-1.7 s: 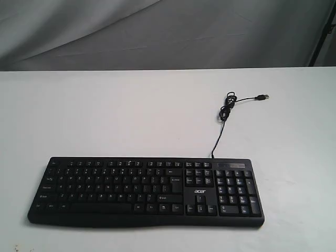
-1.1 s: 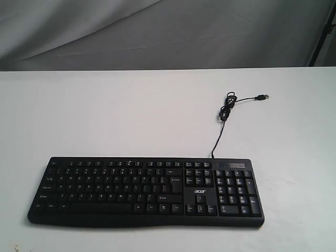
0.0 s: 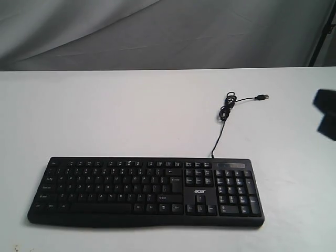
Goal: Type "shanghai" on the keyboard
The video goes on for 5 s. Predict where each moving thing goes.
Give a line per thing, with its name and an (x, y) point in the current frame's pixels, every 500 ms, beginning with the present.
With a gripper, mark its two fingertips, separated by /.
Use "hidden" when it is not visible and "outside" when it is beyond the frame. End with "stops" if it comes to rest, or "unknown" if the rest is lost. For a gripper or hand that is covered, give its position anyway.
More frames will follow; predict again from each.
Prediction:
robot's right gripper: (316, 99)/(316, 99) (121, 129)/(121, 129) (81, 156)/(81, 156) (64, 173)/(64, 173) (61, 175)/(61, 175) (65, 182)/(65, 182) (67, 185)/(67, 185) (65, 183)/(65, 183) (104, 178)/(104, 178) (107, 184)/(107, 184) (94, 179)/(94, 179)

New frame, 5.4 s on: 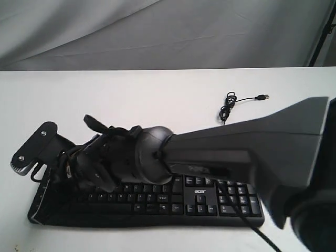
robot's right gripper: (57, 181)/(57, 181) (55, 185)/(55, 185) (56, 187)/(56, 187) (81, 180)/(81, 180) (103, 191)/(103, 191) (106, 192)/(106, 192) (106, 191)/(106, 191) (95, 183)/(95, 183) (95, 184)/(95, 184) (95, 186)/(95, 186) (101, 181)/(101, 181)

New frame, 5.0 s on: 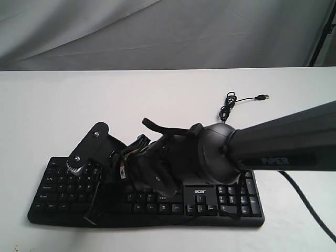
robot's right gripper: (101, 181)/(101, 181) (105, 179)/(105, 179) (104, 179)/(104, 179) (106, 184)/(106, 184) (90, 177)/(90, 177) (57, 181)/(57, 181) (58, 183)/(58, 183) (57, 183)/(57, 183) (115, 176)/(115, 176) (123, 175)/(123, 175) (124, 176)/(124, 176)

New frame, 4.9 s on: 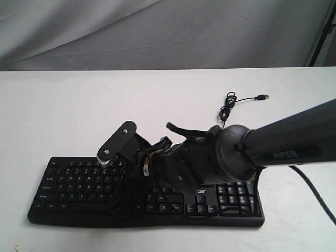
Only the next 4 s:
robot's right gripper: (124, 175)/(124, 175) (115, 164)/(115, 164) (141, 209)/(141, 209) (183, 237)/(183, 237) (218, 193)/(218, 193) outside outside outside outside

